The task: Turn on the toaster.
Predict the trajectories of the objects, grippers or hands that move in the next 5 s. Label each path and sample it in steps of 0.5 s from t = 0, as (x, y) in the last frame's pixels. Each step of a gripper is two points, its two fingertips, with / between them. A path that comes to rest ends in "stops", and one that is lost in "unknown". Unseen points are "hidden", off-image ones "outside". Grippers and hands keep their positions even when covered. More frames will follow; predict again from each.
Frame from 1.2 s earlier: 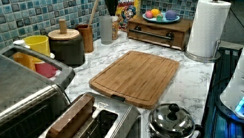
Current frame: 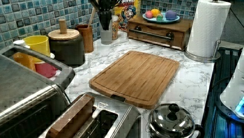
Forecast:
brown wooden toast slice: (72, 119) (72, 119) (72, 119) (72, 119) (72, 119) (72, 119) (72, 119) (73, 122) (74, 124) (75, 125) (75, 128)
black robot gripper: (105, 30)/(106, 29) (110, 38)/(111, 37) (115, 46)/(116, 45) (120, 54)/(121, 53) (122, 67)/(124, 65) (124, 80)/(126, 78) (125, 89)/(127, 88) (121, 103)/(123, 101) (118, 107)/(120, 105) (117, 110)/(119, 108) (116, 114)/(118, 112)

